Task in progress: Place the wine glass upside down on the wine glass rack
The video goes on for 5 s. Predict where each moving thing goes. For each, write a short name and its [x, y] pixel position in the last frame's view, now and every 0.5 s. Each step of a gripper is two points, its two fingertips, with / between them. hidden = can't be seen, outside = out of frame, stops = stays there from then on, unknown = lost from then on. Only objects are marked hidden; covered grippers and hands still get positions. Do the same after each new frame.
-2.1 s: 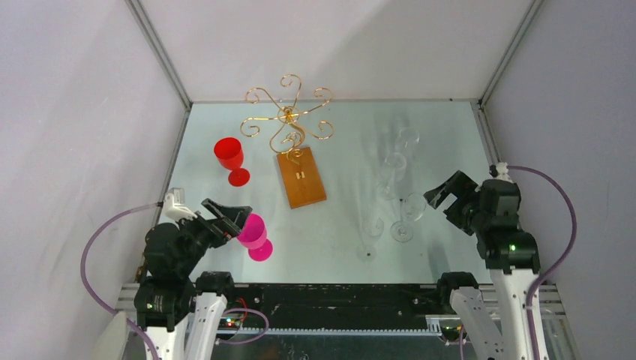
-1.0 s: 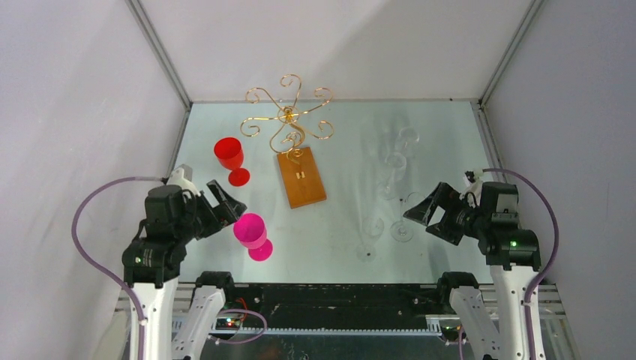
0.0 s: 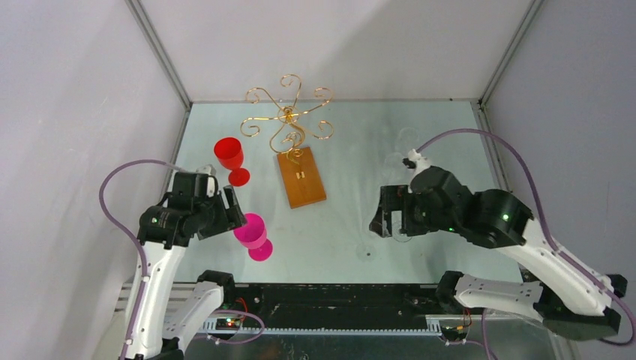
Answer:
pink wine glass: [254, 236] [254, 236] [254, 236] [255, 235] [257, 228] [261, 206] [265, 198] [266, 193] [258, 171] [263, 151] [274, 148]
robot's left gripper: [222, 229]/[245, 221] [227, 238]/[246, 232] [233, 235]/[244, 232] [237, 235]/[240, 234] [238, 232]/[240, 232] [242, 207]/[243, 207] [247, 197]/[247, 197] [245, 188]/[245, 188] [236, 166]/[236, 166] [238, 143]/[238, 143] [256, 145]/[256, 145]
robot's right gripper: [372, 225]/[403, 222] [373, 225]/[405, 220] [373, 227]/[405, 224] [373, 226]/[403, 225] [375, 223]/[404, 223] [382, 220]/[409, 220] [374, 212]/[395, 210] [369, 204]/[385, 203] [329, 199]/[343, 202] [319, 180]/[327, 188] [304, 148]/[309, 162]

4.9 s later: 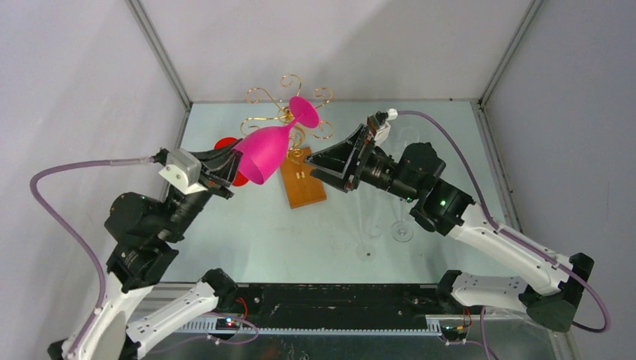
pink wine glass: [270, 146] [287, 154] [289, 155] [291, 157] [308, 162] [335, 171] [356, 191] [365, 209] [368, 216] [377, 212] [378, 211]
robot's left gripper: [247, 140]/[247, 140] [266, 148]/[266, 148] [270, 152]/[270, 152] [273, 154]/[273, 154] [266, 150]/[297, 178] [263, 172]/[291, 202] [270, 189]/[295, 211] [291, 207]/[310, 224] [315, 212]/[328, 223] [326, 215]/[330, 221] [350, 218]/[355, 219]
robot's right gripper: [306, 157]/[311, 170] [301, 134]/[303, 146] [305, 127]/[306, 137] [299, 131]/[299, 136] [310, 130]/[311, 130] [348, 137]/[348, 138] [360, 160]/[360, 160] [362, 184]/[363, 184] [360, 202]/[360, 201] [368, 204]/[368, 203] [368, 206]/[368, 205]

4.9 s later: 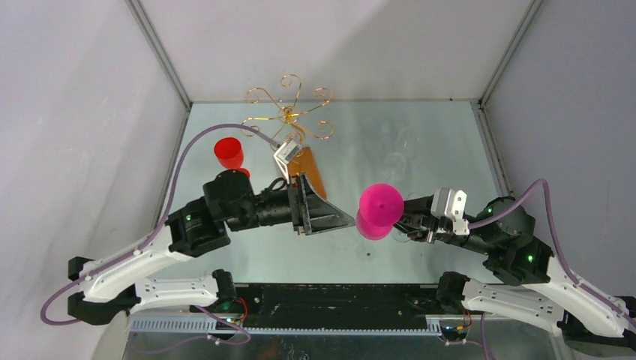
pink wine glass: [379, 211] [378, 212] [372, 216] [367, 216] [364, 216] [361, 213] [352, 206] [339, 206] [325, 203] [316, 196] [311, 181]
robot's left gripper: [347, 218]/[353, 220] [354, 215]/[357, 215] [356, 212]/[358, 211] [358, 211]/[359, 211] [356, 215]/[356, 215] [354, 215]/[354, 215] [347, 206]/[347, 206] [334, 208]/[334, 208] [320, 205]/[320, 205] [313, 196]/[313, 196] [308, 179]/[308, 179]
robot's right gripper: [368, 206]/[369, 204] [367, 207]/[367, 206] [361, 212]/[361, 211] [355, 212]/[356, 211] [352, 213]/[353, 211] [347, 231]/[358, 191] [348, 233]/[361, 190] [351, 231]/[366, 190] [358, 227]/[376, 190] [364, 222]/[386, 194] [371, 217]/[397, 198]

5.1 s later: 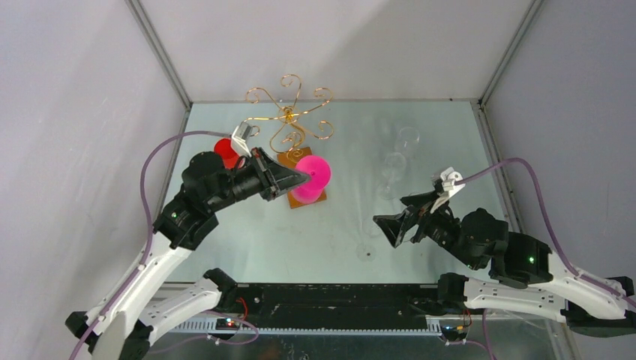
pink wine glass: [311, 179] [310, 170] [308, 157] [306, 148] [300, 144] [292, 141] [288, 141] [284, 148] [281, 155] [281, 159] [285, 160]
robot's left gripper: [309, 177]/[309, 177] [308, 164]/[308, 164] [305, 147]/[305, 147] [305, 138]/[305, 138] [296, 131]/[296, 131] [289, 127]/[289, 127] [284, 127]/[284, 127] [280, 134]/[280, 134] [276, 141]/[276, 141] [277, 146]/[277, 146] [284, 148]/[284, 148]
robot's right gripper: [374, 216]/[400, 198] [385, 213]/[411, 199] [393, 210]/[419, 200] [398, 210]/[424, 203] [400, 212]/[426, 206] [400, 213]/[426, 208] [399, 212]/[425, 208] [404, 211]/[430, 209] stops

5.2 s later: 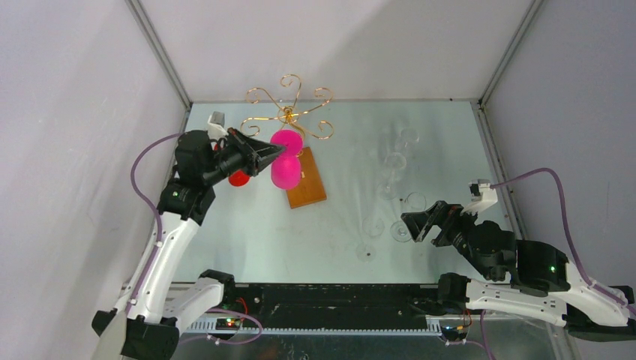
robot's left gripper: [284, 148]/[284, 148] [285, 143]/[285, 143] [286, 142]/[286, 141] [284, 144]/[286, 136] [277, 150]/[284, 135] [276, 157]/[285, 141] [278, 159]/[289, 144] [267, 173]/[283, 160] [244, 187]/[264, 178] [243, 205]/[266, 197] [239, 202]/[264, 192]

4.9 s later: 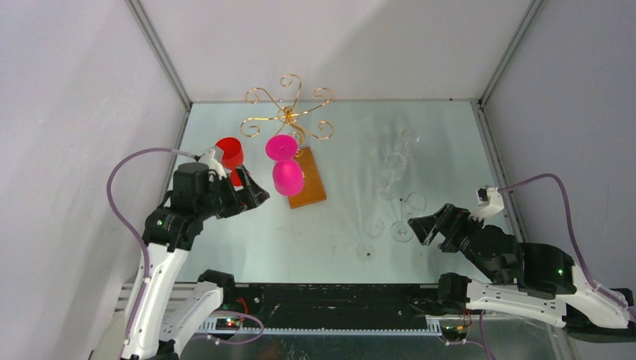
red wine glass: [232, 160] [232, 160] [232, 160] [232, 160] [231, 160] [230, 161] [229, 164] [229, 166] [220, 161] [217, 161] [222, 164]
robot's left gripper: [242, 203]/[267, 194] [231, 192]/[256, 181] [215, 177]/[233, 160] [204, 158]/[220, 142] [207, 163]/[219, 152] [215, 169]/[222, 163] [214, 170]/[217, 168] [214, 173]/[214, 173] [206, 167]/[206, 167] [203, 170]/[203, 170] [214, 177]/[214, 177]
robot's right gripper: [409, 219]/[435, 222] [411, 219]/[436, 223] [409, 219]/[436, 221] [406, 221]/[433, 223] [408, 220]/[436, 222] [411, 220]/[438, 223] [411, 219]/[438, 223] [411, 219]/[438, 223] [413, 219]/[438, 224] [399, 215]/[424, 218] [385, 213]/[410, 213]

